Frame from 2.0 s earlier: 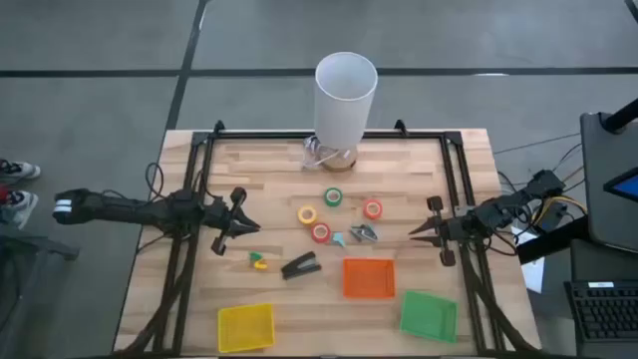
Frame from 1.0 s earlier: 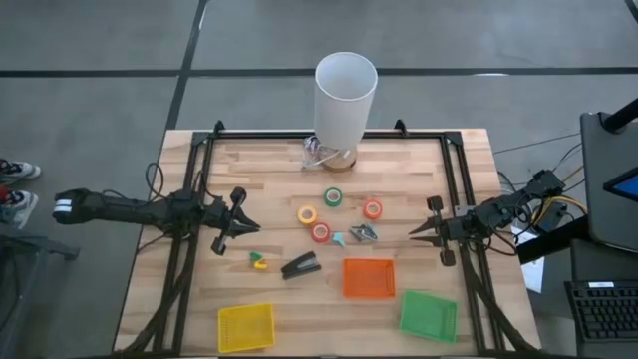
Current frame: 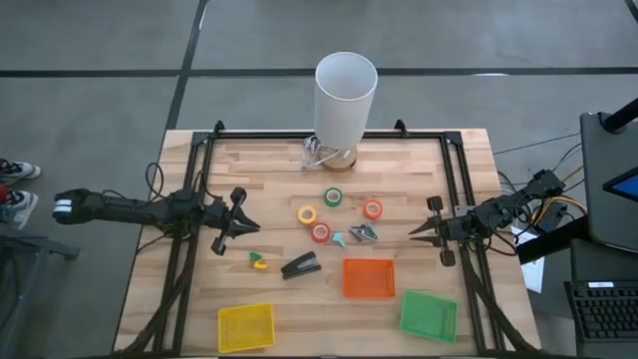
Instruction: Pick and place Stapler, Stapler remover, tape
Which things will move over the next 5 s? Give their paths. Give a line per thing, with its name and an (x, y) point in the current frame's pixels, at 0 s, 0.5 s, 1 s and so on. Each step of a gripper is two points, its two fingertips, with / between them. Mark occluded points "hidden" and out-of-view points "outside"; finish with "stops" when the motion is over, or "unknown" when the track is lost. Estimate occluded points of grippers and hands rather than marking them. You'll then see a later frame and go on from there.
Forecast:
orange tape roll: (372, 208) (372, 208) (372, 208) (372, 208) (372, 208) hidden (372, 208) (373, 208) (382, 234) (405, 287) (416, 307)
robot's right gripper: (410, 239)/(409, 236) (411, 234)/(410, 230) (417, 222)/(417, 219) (396, 209)/(397, 206) (377, 202)/(385, 197) (372, 201)/(380, 196) (374, 207)/(381, 203) (376, 206)/(378, 205) (383, 226)/(384, 225) (405, 288)/(405, 286) (421, 302)/(421, 299)

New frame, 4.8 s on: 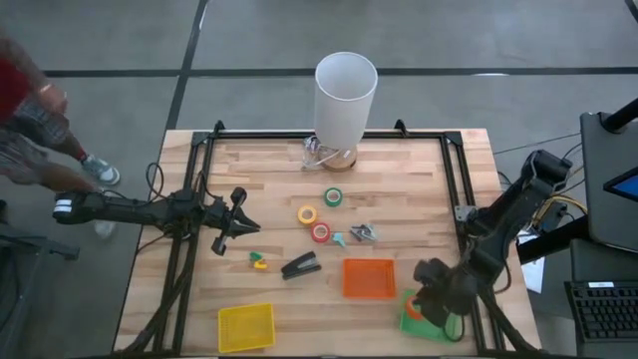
robot's right gripper: (415, 303)/(415, 301) (417, 312)/(418, 308) (419, 310)/(420, 306) (419, 310)/(422, 302) (399, 290)/(403, 281) (382, 261)/(386, 253) (375, 237)/(379, 229) (373, 228)/(376, 221) (370, 228)/(374, 221) (370, 228)/(372, 223) (371, 226)/(371, 226)

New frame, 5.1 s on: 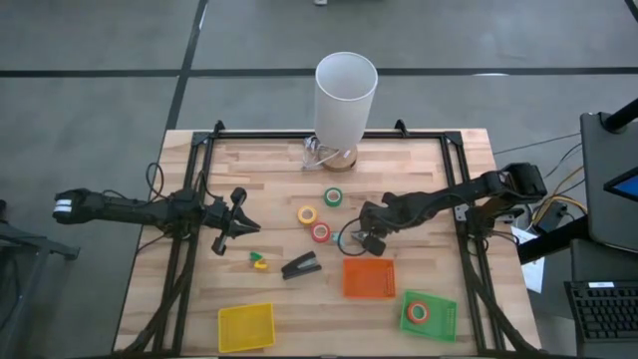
white staple remover: (366, 234) (365, 240) (368, 259) (372, 278) (372, 280) (367, 278) stops
robot's right gripper: (370, 227)/(370, 227) (368, 233)/(368, 233) (367, 265)/(367, 265) (372, 271)/(372, 271) (372, 274)/(372, 273) (372, 275)/(373, 273) (361, 271)/(362, 263) (355, 237)/(357, 231) (361, 228)/(362, 224) stops

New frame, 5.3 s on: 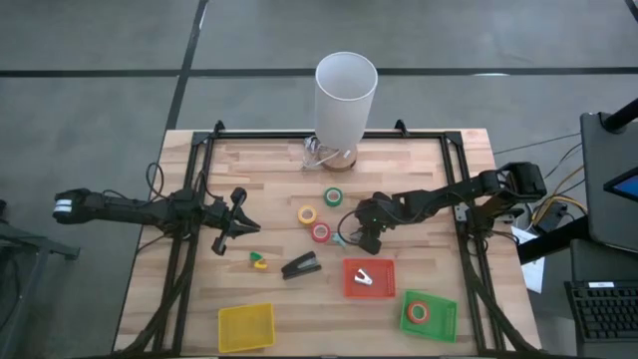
dark metal staple remover: (358, 236) (357, 235) (355, 233) (353, 236) (357, 259) (358, 275) (356, 272) stops
robot's right gripper: (359, 229)/(360, 225) (358, 230)/(359, 228) (357, 228)/(357, 228) (353, 229)/(353, 229) (359, 266)/(359, 266) (361, 271)/(361, 271) (359, 269)/(360, 265) (343, 255)/(344, 245) (342, 230)/(344, 223) (340, 236)/(342, 230) (339, 237)/(341, 232)

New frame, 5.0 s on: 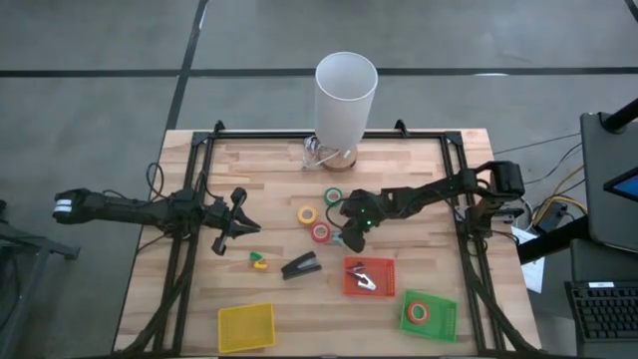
teal staple remover: (338, 239) (340, 238) (344, 239) (357, 250) (371, 272) (372, 274) stops
robot's right gripper: (339, 237)/(341, 232) (339, 235)/(339, 235) (345, 236)/(345, 236) (359, 254)/(359, 253) (373, 276)/(373, 275) (375, 275)/(375, 275) (375, 276)/(375, 273) (370, 273)/(371, 267) (354, 250)/(355, 246) (339, 219)/(343, 214) (335, 199)/(341, 194)

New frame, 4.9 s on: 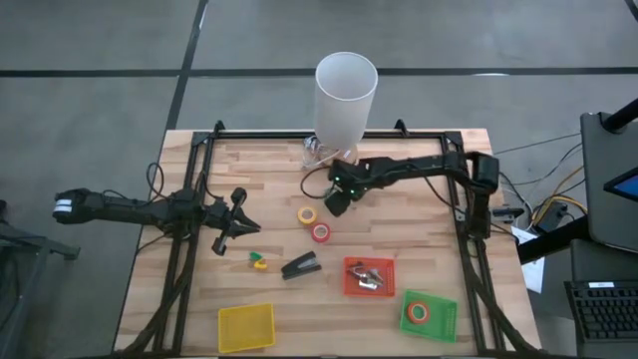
green tape roll: (333, 196) hidden hidden hidden hidden (390, 277) (418, 309) (418, 310) (418, 310) hidden hidden
robot's right gripper: (337, 201)/(344, 196) (337, 196)/(344, 191) (338, 195)/(341, 193) (345, 195)/(346, 194) (363, 221)/(364, 219) (400, 280)/(401, 278) (422, 305)/(423, 303) (424, 305)/(426, 303) (423, 306)/(424, 304) (422, 305)/(427, 299) (401, 289)/(406, 281)

